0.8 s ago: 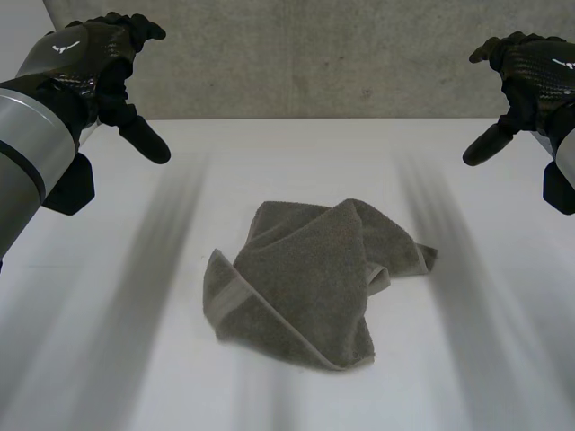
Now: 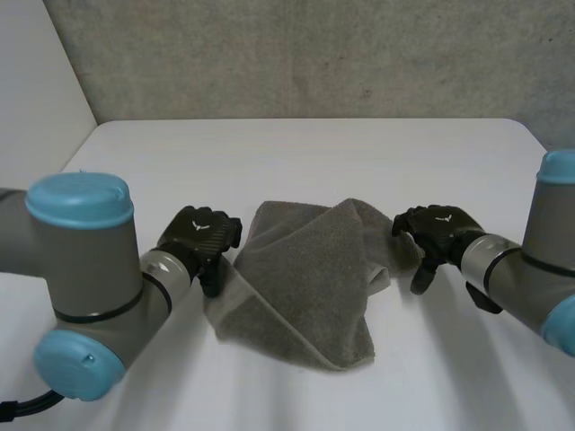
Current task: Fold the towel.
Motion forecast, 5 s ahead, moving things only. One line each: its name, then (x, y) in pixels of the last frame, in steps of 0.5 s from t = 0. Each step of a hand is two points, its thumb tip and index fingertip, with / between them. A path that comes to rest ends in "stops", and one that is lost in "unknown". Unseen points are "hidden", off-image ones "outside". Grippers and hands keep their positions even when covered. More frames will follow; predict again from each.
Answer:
gray towel: (307, 278) (304, 278) (314, 171) (308, 188) (295, 139) (287, 171) (319, 244) (328, 246) (326, 243) (325, 240) (323, 238)
left robot hand: (212, 293)/(235, 244) (214, 304)/(237, 266) (175, 121)/(184, 99) (143, 94)/(153, 75) outside (144, 195)/(155, 182) (97, 283)/(109, 268) (153, 224)/(167, 205) (163, 234)/(174, 189) (173, 243)/(180, 174) (181, 251)/(185, 162)
right robot hand: (416, 290)/(394, 233) (377, 303)/(367, 258) (424, 94)/(413, 76) (470, 83)/(457, 65) outside (456, 200)/(439, 184) (571, 264)/(553, 249) (521, 208)/(501, 190) (514, 232)/(496, 211) (507, 255)/(490, 232) (501, 274)/(486, 249)

